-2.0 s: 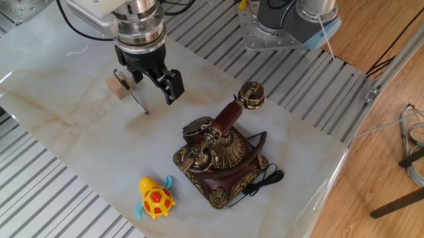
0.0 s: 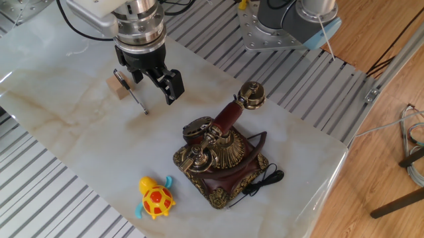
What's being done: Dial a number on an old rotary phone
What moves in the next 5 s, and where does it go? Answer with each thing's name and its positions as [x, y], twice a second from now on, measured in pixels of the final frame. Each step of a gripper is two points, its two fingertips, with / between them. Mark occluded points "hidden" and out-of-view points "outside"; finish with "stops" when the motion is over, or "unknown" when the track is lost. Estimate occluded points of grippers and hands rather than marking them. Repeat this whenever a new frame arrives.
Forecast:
gripper: [169, 99]/[140, 80] [169, 99]/[140, 80] [169, 99]/[140, 80] [151, 95]/[151, 94] [141, 98]/[141, 98] [140, 99]/[139, 98] [143, 92]/[143, 92] [148, 85]/[148, 85] [148, 70]/[148, 69] [145, 82]/[144, 81] [143, 87]/[142, 87]

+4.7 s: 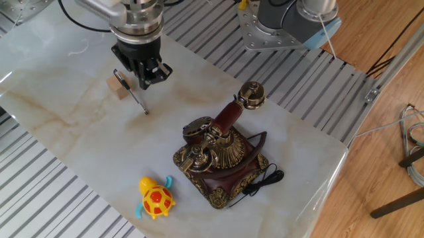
gripper: [145, 85]/[144, 84] [142, 87]/[142, 87] [141, 91]/[140, 91] [133, 107]/[127, 105] [138, 104]/[131, 101] [141, 97]/[128, 94] [139, 93]/[128, 90] [143, 92]/[126, 90] [135, 81]/[118, 80] [131, 79]/[114, 79] [138, 85]/[121, 86]

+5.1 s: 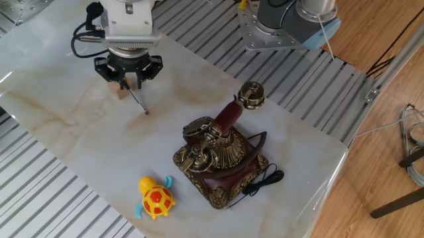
gripper: [138, 85]/[122, 86] [143, 84]/[128, 84] [146, 91]/[130, 90] [147, 88]/[128, 88] [142, 82]/[124, 84] [135, 78]/[116, 82] [132, 80]/[115, 85] [130, 83]/[113, 89] [130, 85]/[114, 91] [136, 87]/[119, 93] [140, 89]/[124, 95]

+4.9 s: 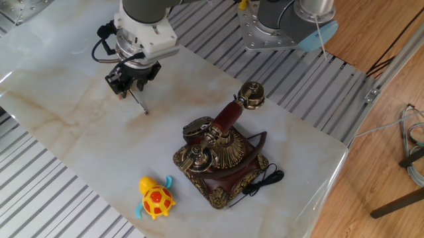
gripper: [139, 89]/[123, 95] [140, 90]/[124, 96] [138, 90]/[123, 96] [137, 89]/[122, 96] [136, 89]/[122, 96] [136, 90]/[122, 96] [136, 89]/[122, 95] [136, 88]/[123, 94] [130, 91]/[130, 92] [130, 90]/[130, 91] [131, 83]/[130, 84]

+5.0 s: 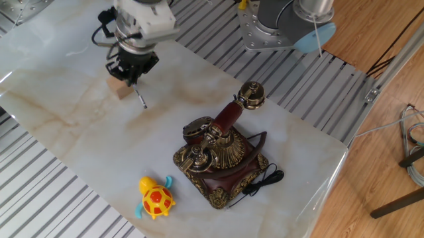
black and clear pen: [133, 85] [139, 79] [141, 78] [145, 78] [149, 79] [155, 85] [160, 92] [168, 95] [174, 98] [176, 100] [177, 102]
gripper: [131, 83]/[130, 84] [137, 76]/[137, 76] [139, 75]/[138, 75] [142, 76]/[141, 76] [147, 77]/[146, 77] [150, 83]/[150, 83] [158, 90]/[157, 91] [167, 95]/[167, 95] [171, 97]/[171, 97] [173, 97]/[172, 98] [174, 100]/[174, 100]

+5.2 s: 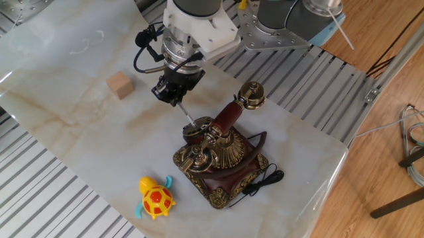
black and clear pen: [178, 102] [181, 104] [182, 106] [180, 107] [175, 109] [171, 111] [167, 112] [166, 112] [165, 110] [168, 104] [178, 104]
gripper: [175, 101]/[175, 101] [179, 103]/[178, 103] [179, 104]/[179, 104] [176, 106]/[176, 106] [171, 110]/[171, 110] [166, 113]/[166, 113] [163, 112]/[163, 113] [162, 112]/[162, 112] [162, 110]/[161, 110] [165, 102]/[165, 103] [174, 102]/[174, 102]

